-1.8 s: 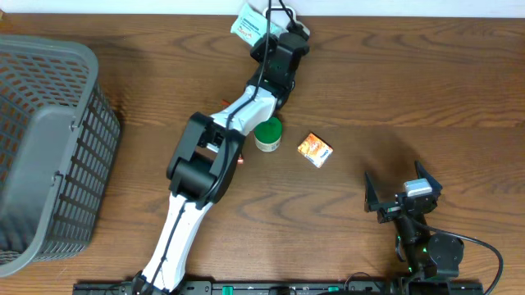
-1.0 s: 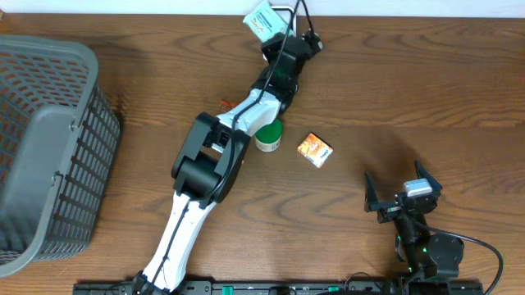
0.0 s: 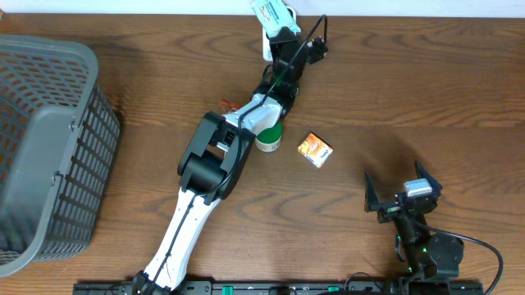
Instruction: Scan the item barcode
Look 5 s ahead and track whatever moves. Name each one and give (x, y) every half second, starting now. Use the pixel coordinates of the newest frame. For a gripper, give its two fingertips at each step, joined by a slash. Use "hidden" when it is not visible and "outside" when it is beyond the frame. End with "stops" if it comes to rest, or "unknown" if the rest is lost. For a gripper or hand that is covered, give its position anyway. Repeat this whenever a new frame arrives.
teal wipes packet: (274, 16) (271, 17) (270, 14) (254, 25) (225, 51) stops
robot's left gripper: (284, 27)/(284, 28) (280, 27)/(280, 28) (283, 5)/(283, 6) (281, 13)/(281, 14) outside/(260, 3) (172, 7)/(187, 16) (179, 45)/(201, 55) (169, 38)/(198, 30) (183, 40)/(200, 17) (206, 62)/(216, 36) (211, 71)/(219, 46)

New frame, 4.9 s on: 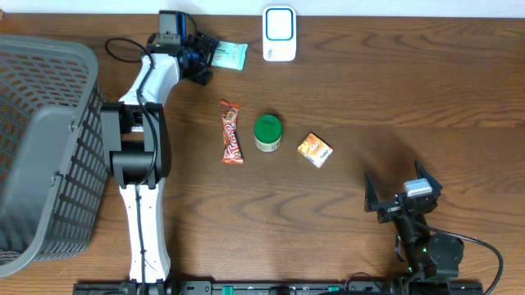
teal wipes packet: (221, 54) (227, 48) (229, 48) (230, 55) (230, 56) (230, 56) (231, 60) (228, 67) (222, 77) (219, 83) (219, 83)
robot's left gripper: (210, 71)/(219, 46) (222, 62)/(225, 48) (226, 59)/(227, 58) (221, 27)/(221, 26) (200, 49)/(211, 20) (227, 18)/(231, 12) (232, 43)/(233, 42) (230, 71)/(230, 70) (196, 55)/(219, 31) (189, 88)/(212, 65) (195, 99)/(215, 75)

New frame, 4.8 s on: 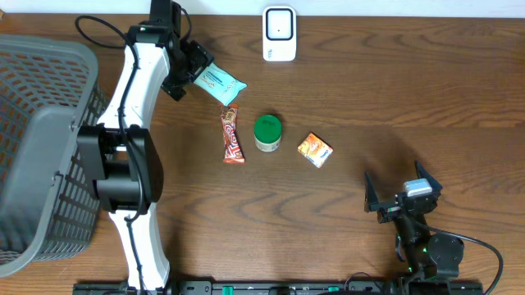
teal wipes packet: (219, 83) (219, 83) (227, 79) (233, 56) (239, 33) (244, 15) (244, 23) (250, 28) (228, 34) (229, 48) (249, 68)
robot's left gripper: (186, 92)/(208, 68) (203, 102)/(222, 79) (231, 90)/(232, 88) (243, 86)/(244, 85) (236, 41)/(237, 40) (241, 28)/(241, 27) (241, 30)/(241, 29) (253, 30)/(253, 28) (229, 32)/(228, 31) (212, 35)/(212, 34) (239, 18)/(239, 17)

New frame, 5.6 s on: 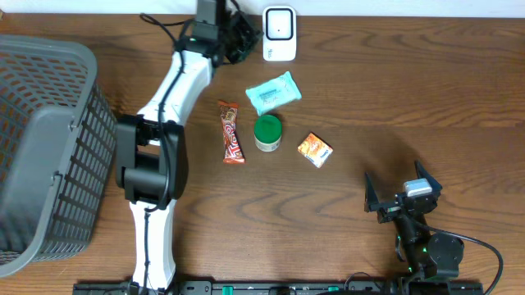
teal wipes packet: (273, 93) (273, 97) (272, 99) (272, 99) (272, 99) (272, 99) (274, 100) (275, 93) (273, 72) (275, 48) (278, 37)
white jar with green lid: (267, 133) (267, 133) (267, 133) (267, 133) (267, 134) (266, 140) (264, 147) stops
robot's left gripper: (261, 33)/(262, 33) (246, 57)/(269, 44) (233, 66)/(261, 85) (244, 68)/(265, 95) (253, 80)/(271, 109) (262, 92)/(279, 119) (259, 95)/(276, 120) (263, 102)/(266, 106) (259, 68)/(261, 71) (261, 44)/(264, 47) (264, 46)/(267, 49)

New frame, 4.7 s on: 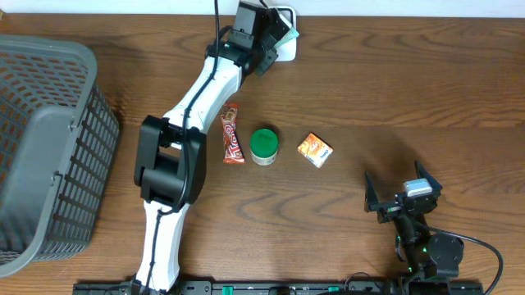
teal wipes packet: (276, 38) (279, 36) (290, 42) (310, 47) (356, 60) (366, 107) (376, 131) (376, 134) stops
robot's left gripper: (261, 45)/(265, 48) (266, 42)/(269, 45) (267, 43)/(270, 46) (300, 49)/(303, 52) (343, 69)/(347, 71) (358, 123)/(361, 124) (344, 118)/(368, 129) (284, 3)/(321, 17) outside (162, 7)/(206, 12) (162, 15)/(207, 20)
robot's right gripper: (367, 172)/(412, 162) (367, 172)/(412, 162) (367, 172)/(412, 162) (367, 172)/(412, 162) (367, 172)/(412, 162) (367, 172)/(412, 162) (369, 169)/(415, 158) (372, 159)/(412, 161) (347, 118)/(377, 130) (360, 129)/(390, 151) (353, 131)/(383, 152)

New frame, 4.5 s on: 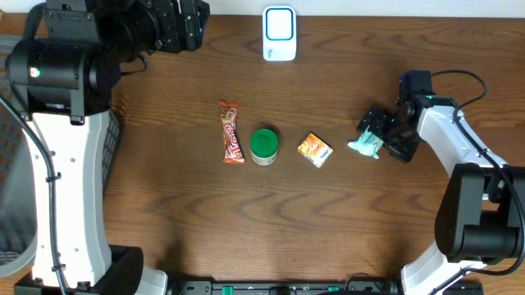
teal wipes packet: (376, 134) (374, 135) (387, 147) (455, 140) hidden (523, 209) stops
robot's left gripper: (162, 7)/(206, 12) (162, 15)/(207, 20) (163, 16)/(207, 21) (163, 16)/(207, 21) (163, 19)/(207, 23) (163, 17)/(207, 20) (163, 16)/(207, 19) outside (89, 5)/(148, 4) (86, 11)/(145, 11) (86, 13)/(145, 13)
robot's right gripper: (360, 129)/(390, 151) (353, 131)/(383, 152) (381, 156)/(388, 161) (455, 146)/(460, 152) outside outside outside (491, 70)/(514, 107) (306, 98)/(338, 115) (306, 132)/(337, 152) (304, 144)/(334, 163)

